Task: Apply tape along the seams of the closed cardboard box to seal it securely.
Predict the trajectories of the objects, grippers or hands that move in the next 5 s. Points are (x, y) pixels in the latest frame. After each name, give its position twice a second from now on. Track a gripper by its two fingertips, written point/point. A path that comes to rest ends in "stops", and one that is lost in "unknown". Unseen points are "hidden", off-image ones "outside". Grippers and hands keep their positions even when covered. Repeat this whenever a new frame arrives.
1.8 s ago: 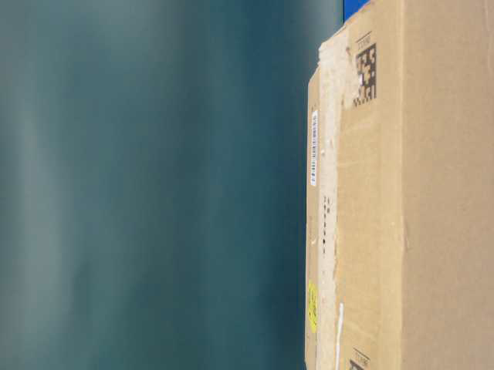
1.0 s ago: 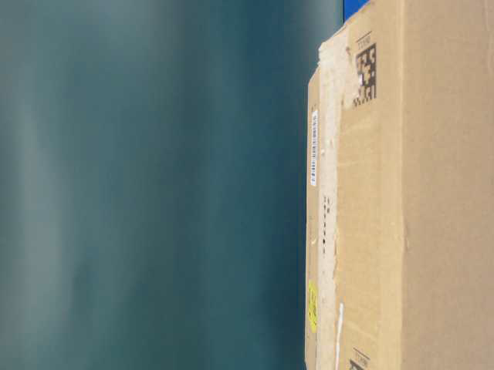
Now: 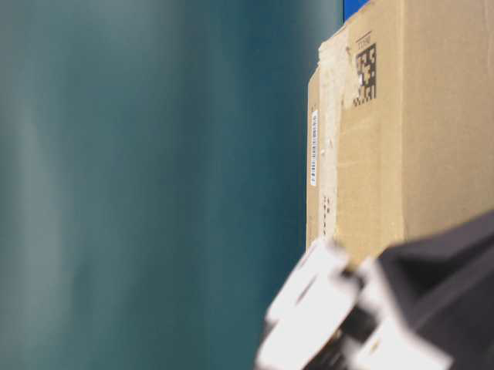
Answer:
strip of tan tape: hidden hidden hidden hidden hidden (250, 161) (291, 187) (316, 201) (326, 211) (326, 219) (326, 222)
left gripper: outside outside outside outside outside (197, 191)/(209, 194) (240, 206)/(250, 211) (286, 234)/(295, 240) (311, 252)/(318, 260) (322, 264)/(328, 275) (326, 268)/(332, 280)

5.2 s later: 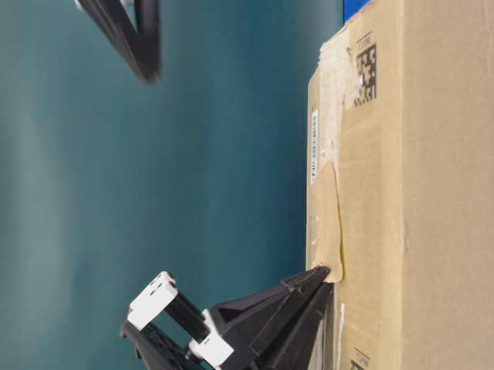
strip of tan tape: (326, 222) (326, 222) (328, 224) (329, 225) (327, 228) (327, 232) (327, 235) (327, 237) (327, 237) (328, 237) (333, 237)
left gripper: (326, 268)/(332, 280) (327, 269)/(333, 280) (328, 269)/(334, 280) (323, 265)/(334, 281) (296, 244)/(331, 283) (277, 245)/(323, 291) (263, 260)/(310, 304) (237, 275)/(276, 310) (187, 283)/(197, 288) (240, 257)/(249, 261) (286, 262)/(294, 266)
right gripper: (147, 81)/(157, 79) (216, 190)/(233, 187) (286, 204)/(302, 202) (313, 208)/(330, 207) (313, 208)/(331, 207) (312, 202)/(330, 202) (310, 193)/(328, 193) (285, 188)/(301, 187) (200, 205)/(208, 202) (238, 238)/(245, 236) (286, 225)/(293, 223)

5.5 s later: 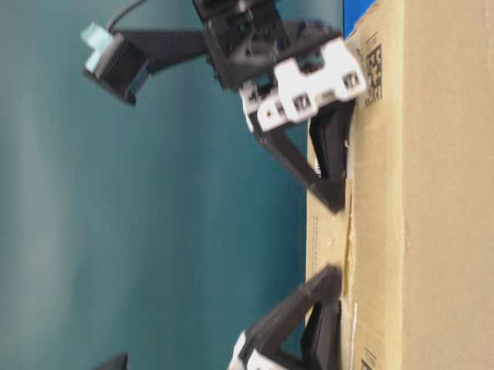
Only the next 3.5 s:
left gripper: (333, 267)/(338, 271) (318, 248)/(324, 253) (304, 229)/(310, 234) (331, 224)/(338, 230) (343, 265)/(353, 271) (344, 284)/(354, 290) (284, 327)/(293, 333) outside
right gripper: (334, 211)/(340, 209) (304, 220)/(311, 217) (275, 229)/(282, 226) (317, 247)/(325, 243) (341, 239)/(349, 235) (347, 205)/(355, 201) (242, 133)/(251, 130) outside

